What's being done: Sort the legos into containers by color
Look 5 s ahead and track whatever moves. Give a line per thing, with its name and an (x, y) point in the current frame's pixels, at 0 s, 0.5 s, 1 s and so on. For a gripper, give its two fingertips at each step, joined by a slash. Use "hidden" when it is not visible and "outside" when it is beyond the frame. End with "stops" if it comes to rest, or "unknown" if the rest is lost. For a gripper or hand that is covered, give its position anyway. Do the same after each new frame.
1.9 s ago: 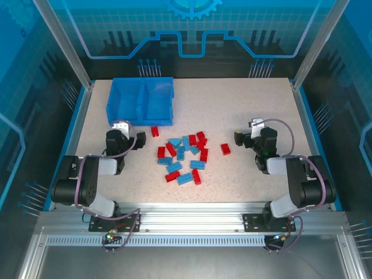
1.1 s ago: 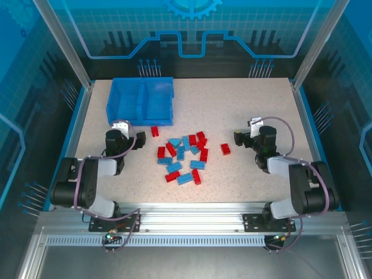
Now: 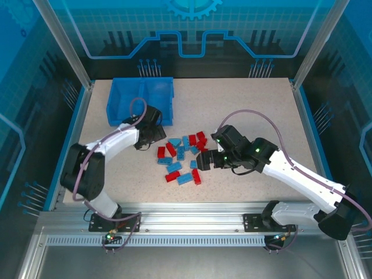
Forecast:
robot's left gripper: (143, 143)/(159, 136) (150, 137)/(163, 134) (153, 133)/(158, 132) (149, 121)/(155, 119) (154, 95)/(159, 93) (152, 100)/(162, 97) (145, 117)/(157, 113) (150, 175)/(162, 162) (160, 173)/(170, 158) (162, 171)/(169, 161) (157, 169)/(161, 165)
robot's right gripper: (201, 162)/(221, 160) (204, 159)/(226, 158) (206, 158)/(229, 157) (205, 156)/(227, 155) (207, 155)/(228, 155) (212, 154)/(234, 155) (204, 154)/(227, 153) (197, 156)/(219, 153) (209, 156)/(231, 155) (210, 156)/(232, 155) (202, 159)/(223, 156)

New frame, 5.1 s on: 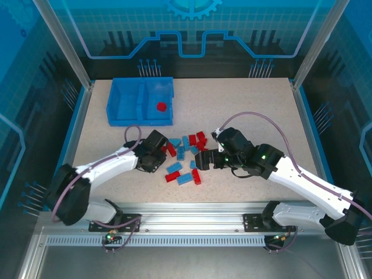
short red lego brick: hidden hidden (226, 149) (226, 149) (226, 149) hidden hidden hidden hidden (158, 115) (158, 115)
robot's left gripper: (157, 164)/(160, 160) (125, 100)/(128, 96) (128, 111)/(134, 105) (123, 103)/(129, 97) (143, 135)/(160, 141) (146, 140)/(161, 151) (115, 132)/(137, 134) (110, 133)/(133, 134) (111, 134)/(133, 134) (111, 135)/(133, 134) (149, 143)/(165, 141)
robot's right gripper: (199, 159)/(219, 156) (198, 157)/(217, 153) (210, 158)/(229, 155) (210, 152)/(232, 149) (217, 148)/(236, 147) (221, 149)/(227, 149) (181, 120)/(187, 118) (156, 108)/(161, 106) (153, 114)/(161, 110) (157, 106)/(168, 101) (201, 144)/(218, 137)

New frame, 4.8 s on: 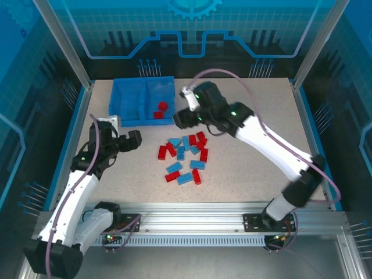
blue lego brick: (181, 153) hidden hidden hidden hidden hidden (132, 104) stops
robot's left gripper: (118, 138)/(137, 134) (169, 155)/(183, 155) (177, 156)/(188, 156) (179, 156)/(185, 156) (164, 128)/(171, 127) (125, 106)/(131, 103) (125, 100)/(133, 94) (144, 98)/(158, 99) (152, 143)/(164, 163) (149, 144)/(162, 164) (124, 130)/(146, 139)
robot's right gripper: (177, 117)/(190, 110) (210, 155)/(231, 152) (218, 153)/(239, 151) (219, 154)/(240, 152) (211, 153)/(231, 150) (214, 152)/(233, 149) (220, 151)/(239, 149) (207, 150)/(226, 148) (198, 155)/(212, 155) (202, 156)/(208, 156) (176, 128)/(182, 127)

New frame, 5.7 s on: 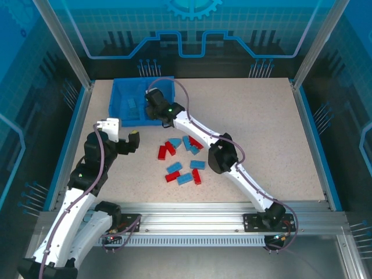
blue sloped lego brick: (175, 142) (175, 142) (175, 142) hidden hidden hidden hidden hidden (127, 110) stops
robot's left gripper: (110, 129)/(134, 131) (109, 129)/(133, 131) (139, 131)/(157, 139) (165, 138)/(180, 148) (168, 138)/(179, 145) (170, 142)/(177, 146) (168, 126)/(176, 130) (123, 91)/(132, 89) (121, 101)/(131, 96) (115, 99)/(129, 91) (149, 128)/(163, 147)
robot's right gripper: (150, 110)/(156, 108) (149, 108)/(158, 105) (178, 121)/(195, 109) (208, 165)/(224, 152) (210, 164)/(228, 152) (211, 162)/(229, 151) (213, 160)/(231, 149) (215, 159)/(234, 149) (221, 158)/(241, 150) (214, 154)/(234, 147) (200, 154)/(217, 148)

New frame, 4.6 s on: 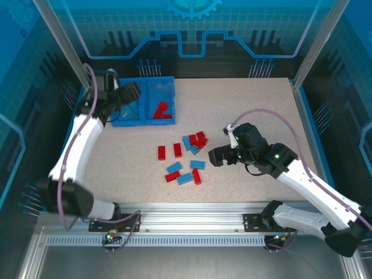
long red lego brick: (177, 150) (177, 150) (177, 150) (177, 150) (176, 142) hidden hidden hidden (153, 105) stops
robot's left gripper: (120, 98)/(135, 90) (149, 136)/(161, 157) (150, 148)/(160, 169) (150, 145)/(160, 166) (141, 141)/(155, 160) (122, 134)/(142, 149) (122, 133)/(142, 147) (123, 132)/(143, 143) (140, 139)/(155, 136) (153, 156)/(168, 153) (157, 155)/(163, 154)
robot's right gripper: (213, 153)/(233, 147) (195, 153)/(210, 146) (175, 149)/(185, 147) (174, 151)/(182, 149) (173, 143)/(177, 141) (152, 105)/(155, 103) (147, 109)/(155, 106) (155, 105)/(165, 100) (196, 150)/(212, 136) (197, 159)/(214, 149) (195, 160)/(212, 151)

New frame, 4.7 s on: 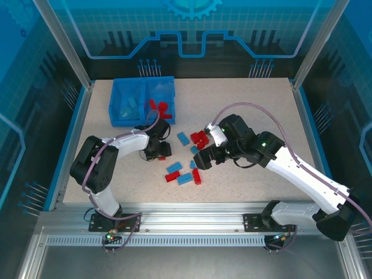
long red lego brick: (162, 153) (160, 142) hidden (160, 95) hidden (158, 100) stops
blue lego brick: (183, 138) (183, 138) (183, 138) (183, 138) (183, 138) (183, 139) (179, 141) (176, 143) hidden hidden (125, 105)
robot's left gripper: (155, 157)/(167, 155) (157, 146)/(163, 145) (153, 88)/(159, 87) (153, 91)/(162, 89) (155, 102)/(165, 97) (173, 141)/(183, 135) (176, 143)/(186, 137) (169, 146)/(174, 144) (142, 107)/(148, 104) (120, 91)/(126, 89) (118, 95)/(126, 91)
robot's right gripper: (196, 159)/(214, 149) (194, 159)/(212, 150) (200, 154)/(218, 145) (207, 153)/(225, 145) (206, 150)/(226, 144) (206, 150)/(227, 144) (213, 149)/(234, 145) (210, 151)/(231, 146) (204, 151)/(223, 145) (209, 151)/(228, 146) (220, 151)/(239, 147)

